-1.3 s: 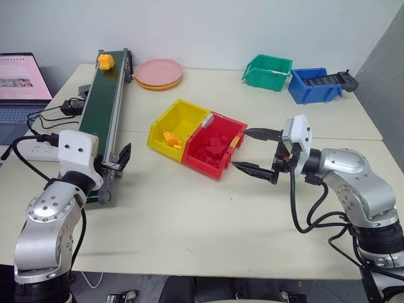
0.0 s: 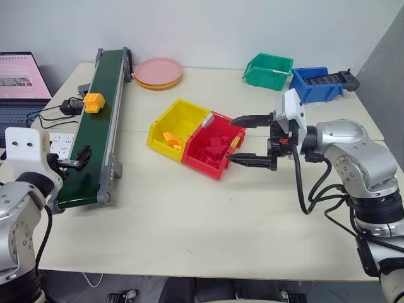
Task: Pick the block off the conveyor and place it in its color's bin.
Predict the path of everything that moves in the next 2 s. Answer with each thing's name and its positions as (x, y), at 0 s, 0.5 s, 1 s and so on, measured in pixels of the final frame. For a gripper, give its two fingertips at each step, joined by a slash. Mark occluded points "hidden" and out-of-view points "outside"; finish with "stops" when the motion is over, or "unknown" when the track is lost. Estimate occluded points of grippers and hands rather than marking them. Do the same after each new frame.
orange-yellow toy block: (94, 103) (86, 125) (77, 147) (84, 140) (116, 112)
left gripper: (89, 146)/(49, 143) (88, 148)/(54, 144) (87, 152)/(60, 149) (98, 139)/(74, 135) (131, 112)/(106, 108)
right gripper: (230, 122)/(226, 157) (228, 128)/(225, 163) (228, 132)/(225, 168) (229, 132)/(226, 169) (234, 126)/(231, 163)

